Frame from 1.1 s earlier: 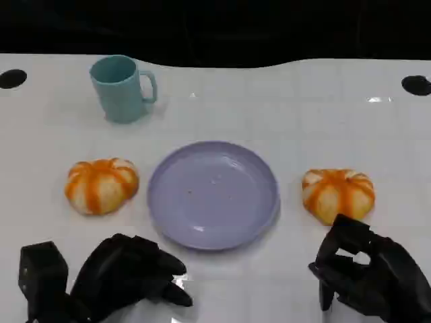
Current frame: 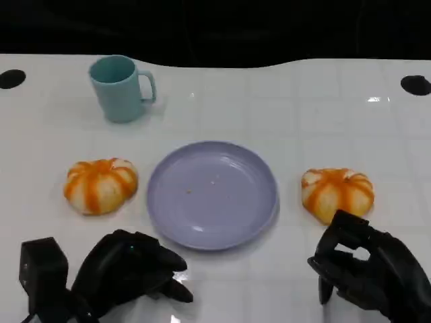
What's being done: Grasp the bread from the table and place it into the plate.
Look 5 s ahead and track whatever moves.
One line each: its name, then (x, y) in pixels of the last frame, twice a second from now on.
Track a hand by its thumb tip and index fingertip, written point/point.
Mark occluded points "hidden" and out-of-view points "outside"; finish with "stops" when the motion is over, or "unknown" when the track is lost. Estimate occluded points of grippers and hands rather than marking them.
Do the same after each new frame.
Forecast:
orange-striped bread bun: (338, 196) (338, 196) (338, 196) (338, 196) (338, 196) (338, 196) (338, 195) (340, 192) (340, 186) (332, 168) (308, 155)
right robot hand: (309, 260)/(317, 260) (312, 248)/(302, 206) (336, 241)/(323, 168) (348, 240)/(334, 160) (346, 238)/(325, 164) (340, 232)/(318, 165) (330, 230)/(313, 171) (331, 224)/(316, 176) (329, 217)/(317, 180) (323, 201)/(313, 164) (301, 189)/(289, 152)

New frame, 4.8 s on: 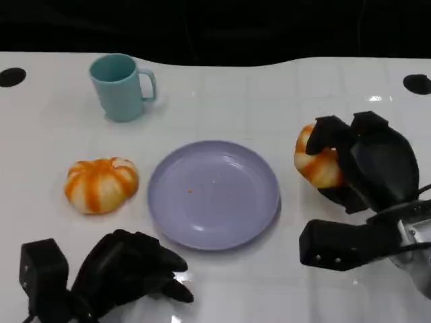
orange-striped bread bun: (327, 156) (278, 153) (256, 166) (234, 178) (210, 197) (196, 214) stops
right robot hand: (319, 190)/(309, 152) (273, 188)/(260, 151) (254, 193)/(237, 149) (235, 198)/(214, 147) (220, 200)/(196, 143) (226, 204)/(201, 142) (248, 219)/(225, 169) (278, 239)/(266, 207) (306, 258)/(309, 245) (321, 271)/(332, 269) (315, 275)/(326, 275)

